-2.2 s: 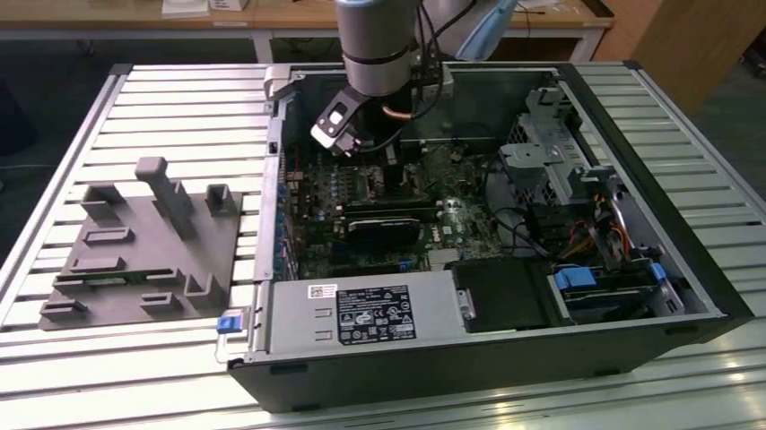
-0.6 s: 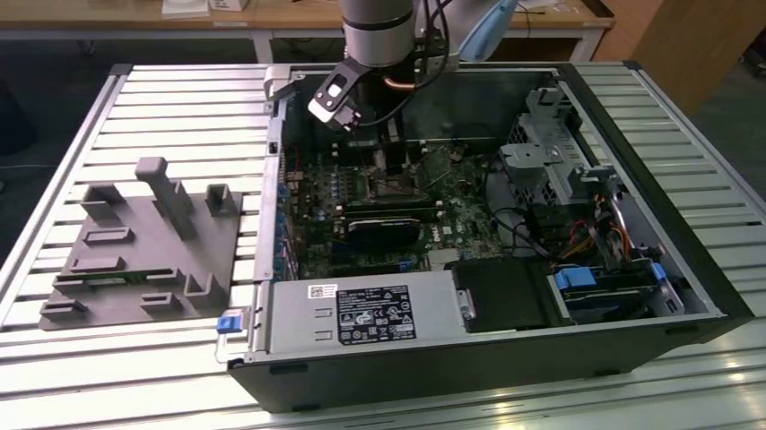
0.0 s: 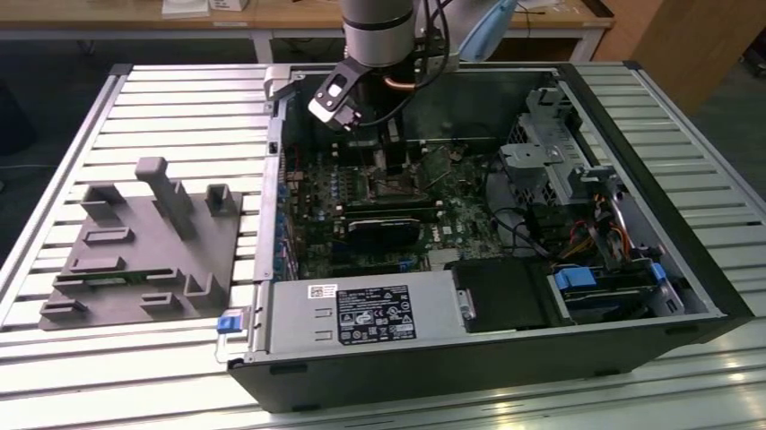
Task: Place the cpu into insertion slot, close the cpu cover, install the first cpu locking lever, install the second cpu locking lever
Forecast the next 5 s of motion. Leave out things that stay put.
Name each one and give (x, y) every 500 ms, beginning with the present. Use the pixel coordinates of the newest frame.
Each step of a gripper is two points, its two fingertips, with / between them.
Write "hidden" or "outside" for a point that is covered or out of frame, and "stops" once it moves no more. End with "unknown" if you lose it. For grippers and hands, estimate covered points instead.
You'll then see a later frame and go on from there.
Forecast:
square silver CPU: (395, 164) (395, 164) (395, 165) (395, 167) (394, 171) (394, 174) (394, 177) stops
gripper: (396, 178)/(391, 157) (396, 178)/(391, 157) (396, 179)/(392, 158) (395, 181)/(392, 160) (395, 185)/(391, 164) (396, 187)/(392, 166) (395, 190)/(392, 169) (395, 192)/(392, 172) stops

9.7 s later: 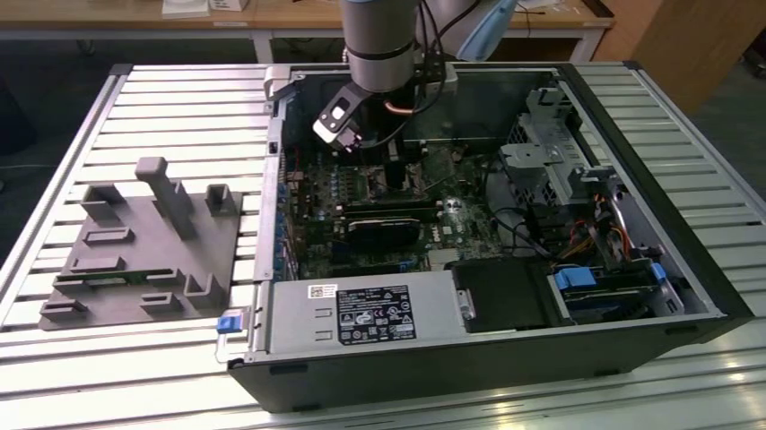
gripper: (396, 193)/(392, 169) (396, 193)/(392, 169) (396, 190)/(393, 173) (395, 186)/(393, 177) (394, 182)/(394, 181) stops

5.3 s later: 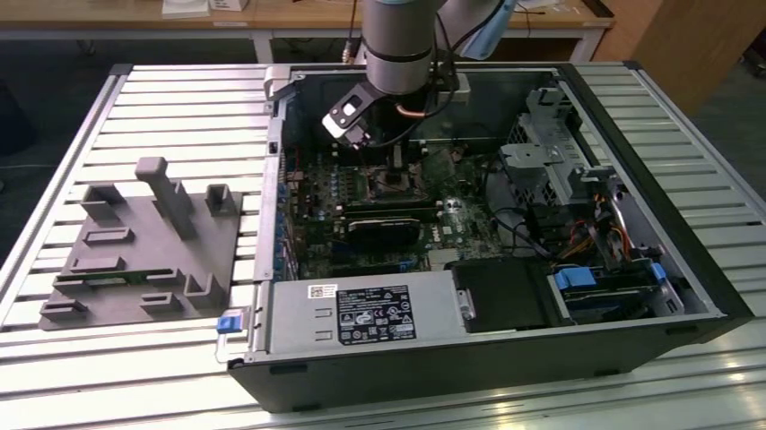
gripper: (394, 185)/(394, 185) (394, 186)/(394, 186) (394, 186)/(394, 186) (395, 185)/(394, 185) (395, 180)/(395, 180) (396, 174)/(396, 174) (397, 167)/(397, 166) stops

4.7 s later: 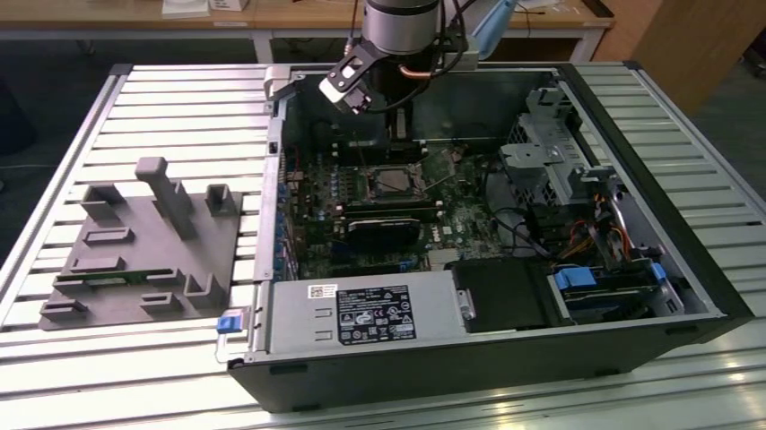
gripper: (397, 163)/(397, 163) (397, 163)/(397, 162) (399, 162)/(399, 162) (402, 162)/(402, 162) (406, 162)/(406, 162) (412, 162)/(412, 161) (418, 161)/(418, 161) (423, 161)/(423, 161) (428, 161)/(428, 161) (433, 160)/(433, 160) (439, 160)/(439, 160)

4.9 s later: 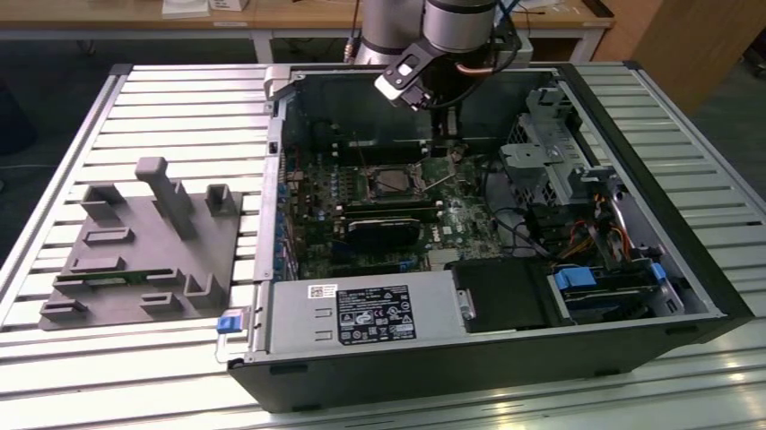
gripper: (438, 160)/(438, 160) (443, 160)/(443, 160) (449, 160)/(449, 159) (456, 159)/(456, 159) (463, 159)/(463, 158) (466, 160)/(466, 160) (465, 163)/(465, 163) (464, 167)/(464, 166) stops

